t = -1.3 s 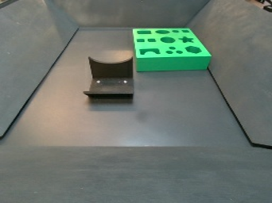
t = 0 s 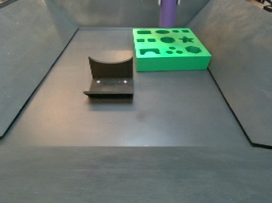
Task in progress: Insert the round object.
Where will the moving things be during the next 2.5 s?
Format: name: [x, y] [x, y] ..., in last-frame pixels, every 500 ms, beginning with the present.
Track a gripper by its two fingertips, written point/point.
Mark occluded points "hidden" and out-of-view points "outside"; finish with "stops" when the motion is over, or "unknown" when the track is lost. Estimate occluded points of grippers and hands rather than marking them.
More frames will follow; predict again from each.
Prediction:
purple cylinder: [168, 9] [170, 21] [169, 28] [171, 34] [170, 32] [165, 33]
green block with shaped holes: [170, 49] [170, 49] [169, 49] [172, 48] [171, 47] [167, 44]
robot gripper: [159, 5]/[178, 5] [162, 17]/[180, 17] [161, 24]/[179, 24] [163, 30]/[181, 30] [162, 28]/[180, 29] [157, 29]/[174, 29]

